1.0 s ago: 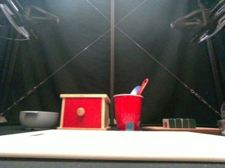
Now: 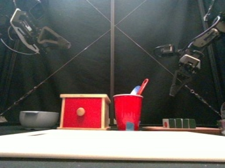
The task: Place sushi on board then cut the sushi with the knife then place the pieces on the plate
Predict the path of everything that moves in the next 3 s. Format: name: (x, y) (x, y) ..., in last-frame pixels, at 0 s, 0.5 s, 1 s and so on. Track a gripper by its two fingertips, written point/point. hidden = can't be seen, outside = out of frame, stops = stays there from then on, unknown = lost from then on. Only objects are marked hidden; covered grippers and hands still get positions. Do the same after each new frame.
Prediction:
green toy sushi roll: (179, 123) (179, 123) (179, 123) (179, 123) (179, 118) (179, 104) (177, 88)
robot's right gripper: (170, 89)/(169, 91) (175, 106)/(170, 105) (178, 112)/(171, 110) (178, 123)/(171, 121) (180, 120)/(175, 119) (173, 92)/(169, 96) (170, 75)/(172, 85)

